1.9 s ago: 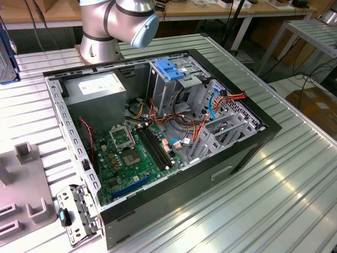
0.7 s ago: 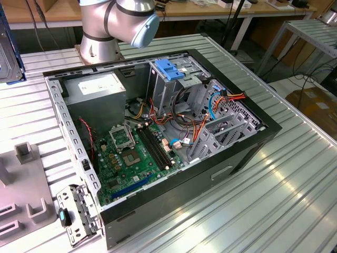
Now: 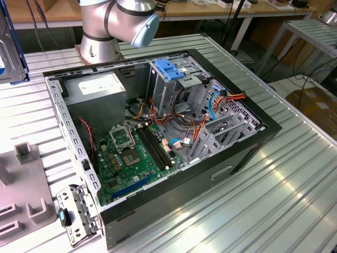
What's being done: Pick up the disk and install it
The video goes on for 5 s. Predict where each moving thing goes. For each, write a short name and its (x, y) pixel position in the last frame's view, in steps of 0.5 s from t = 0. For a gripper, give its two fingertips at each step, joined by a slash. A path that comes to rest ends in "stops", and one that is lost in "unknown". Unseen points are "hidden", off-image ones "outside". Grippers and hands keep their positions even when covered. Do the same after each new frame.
hard disk in blue caddy: (4, 43) (4, 43) (5, 42) (6, 41) (7, 41) (11, 41) (21, 42) (30, 43) (37, 46) (44, 49) (50, 54)
gripper: outside outside outside outside outside outside outside outside outside (7, 20)/(10, 31) (17, 28)/(21, 40)

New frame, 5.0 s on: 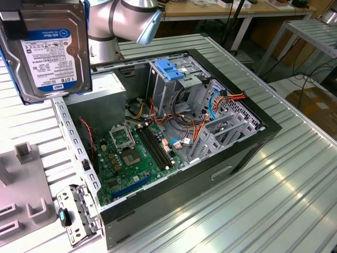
hard disk in blue caddy: (50, 54) (59, 56) (68, 58) (83, 59) (93, 60) (101, 60) (110, 60) (118, 60) (126, 59) (133, 59) (138, 59)
gripper: (17, 28)/(21, 40) (28, 35)/(32, 46) (46, 37)/(50, 48) (63, 40)/(68, 50) (71, 41)/(76, 51) (82, 42)/(87, 52) (91, 42)/(96, 51) (101, 42)/(107, 51) (109, 42)/(115, 51) (120, 41)/(125, 51) (129, 41)/(135, 50)

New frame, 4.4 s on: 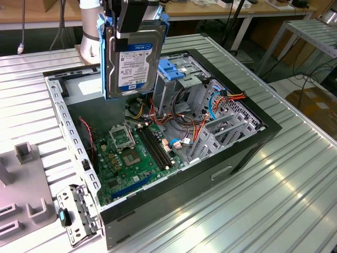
hard disk in blue caddy: (132, 59) (137, 59) (141, 58) (145, 58) (146, 59) (146, 59) (146, 59) (147, 60) (148, 61) (149, 62) (150, 63)
gripper: (117, 42)/(122, 51) (127, 41)/(133, 50) (131, 41)/(137, 50) (131, 41)/(137, 50) (131, 41)/(137, 50) (132, 42)/(138, 51) (132, 43)/(138, 51) (133, 43)/(139, 52) (134, 44)/(140, 53) (134, 45)/(141, 54) (135, 46)/(142, 55)

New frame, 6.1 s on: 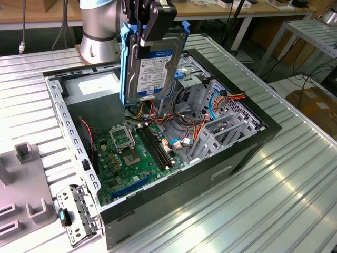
hard disk in blue caddy: (151, 65) (152, 66) (153, 68) (154, 69) (155, 71) (156, 71) (157, 72) (157, 72) stops
gripper: (137, 48)/(144, 57) (138, 49)/(145, 59) (139, 51)/(146, 60) (140, 52)/(147, 62) (141, 53)/(148, 63) (142, 54)/(149, 64) (143, 55)/(149, 64) (143, 55)/(150, 65) (144, 56)/(151, 66) stops

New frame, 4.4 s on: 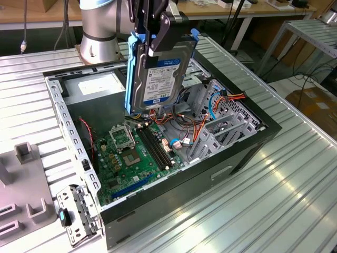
hard disk in blue caddy: (159, 74) (159, 74) (160, 74) (161, 74) (164, 73) (167, 73) (172, 79) (177, 85) (181, 91) (184, 90) (188, 90)
gripper: (144, 57)/(151, 67) (145, 57)/(152, 67) (145, 57)/(152, 67) (146, 57)/(153, 67) (150, 56)/(158, 66) (153, 56)/(160, 66) (157, 61)/(164, 71) (163, 69)/(171, 80) (167, 74)/(176, 85) (170, 74)/(179, 85) (172, 74)/(181, 85)

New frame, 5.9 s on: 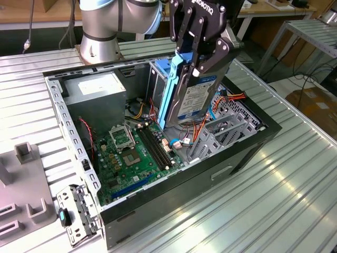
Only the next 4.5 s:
hard disk in blue caddy: (194, 90) (198, 90) (203, 91) (207, 92) (211, 92) (217, 92) (223, 91) (229, 90) (232, 90) (236, 90)
gripper: (182, 74)/(191, 84) (188, 73)/(197, 83) (194, 72)/(203, 82) (197, 72)/(207, 83) (203, 78)/(213, 88) (210, 78)/(220, 88) (215, 77)/(225, 87) (224, 76)/(234, 85) (229, 75)/(239, 85) (231, 76)/(241, 85)

